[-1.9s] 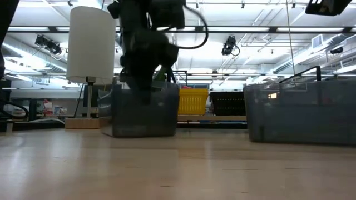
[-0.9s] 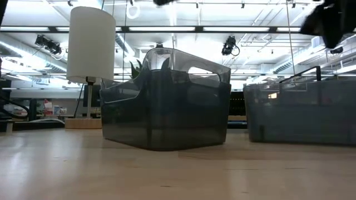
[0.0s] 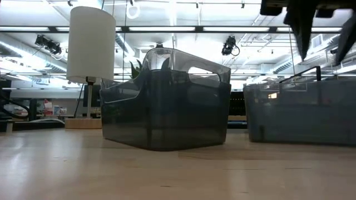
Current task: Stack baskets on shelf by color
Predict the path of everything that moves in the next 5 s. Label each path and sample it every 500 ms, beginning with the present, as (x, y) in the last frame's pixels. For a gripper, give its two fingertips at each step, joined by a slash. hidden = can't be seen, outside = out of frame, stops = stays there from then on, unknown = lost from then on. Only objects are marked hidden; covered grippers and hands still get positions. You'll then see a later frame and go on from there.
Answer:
translucent gray plastic basket: (311, 111) (311, 111) (311, 111) (311, 111) (311, 111) (314, 109) (317, 107) stops
robot's right gripper: (335, 65)/(303, 61) (323, 63)/(301, 57) (355, 77)/(328, 77) outside outside outside outside/(298, 12) (292, 42)/(270, 42) (315, 68)/(286, 62) (332, 66)/(309, 59) (335, 90)/(312, 83)

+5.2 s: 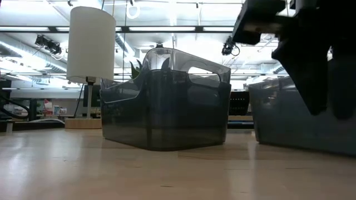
translucent gray plastic basket: (166, 104) (166, 104) (166, 104) (169, 104) (183, 104) (206, 103) (220, 102) (225, 95) (241, 80) (257, 64) (269, 61)
translucent gray plastic basket: (320, 106) (338, 80) (268, 12) (182, 21) (189, 64) (208, 79) (220, 83) (225, 78) (241, 64) (257, 50) (269, 49)
robot's right gripper: (336, 116)/(313, 112) (342, 81)/(341, 81) (240, 16)/(240, 16) (192, 37)/(192, 37) (195, 69)/(195, 70) (225, 81)/(229, 83) (219, 29)/(217, 42) outside/(253, 18) (287, 93)/(256, 95) (282, 75)/(279, 75) (289, 24)/(288, 24)

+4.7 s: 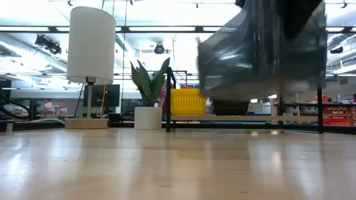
translucent gray plastic basket: (263, 58) (272, 62) (281, 72) (279, 87) (274, 94) stops
translucent gray plastic basket: (263, 44) (272, 52) (281, 64) (279, 81) (274, 89) stops
robot's left gripper: outside outside outside outside outside outside outside outside (99, 23)/(99, 23) (98, 39)/(98, 39) (97, 46)/(97, 45)
robot's right gripper: (291, 40)/(290, 40) (284, 40)/(283, 40) (282, 73)/(282, 73) (274, 89)/(273, 89) (272, 79)/(269, 79) (274, 48)/(273, 51) (268, 10)/(267, 18) (266, 15)/(264, 27) (273, 24)/(271, 35) (280, 41)/(277, 50) (278, 49)/(276, 57)

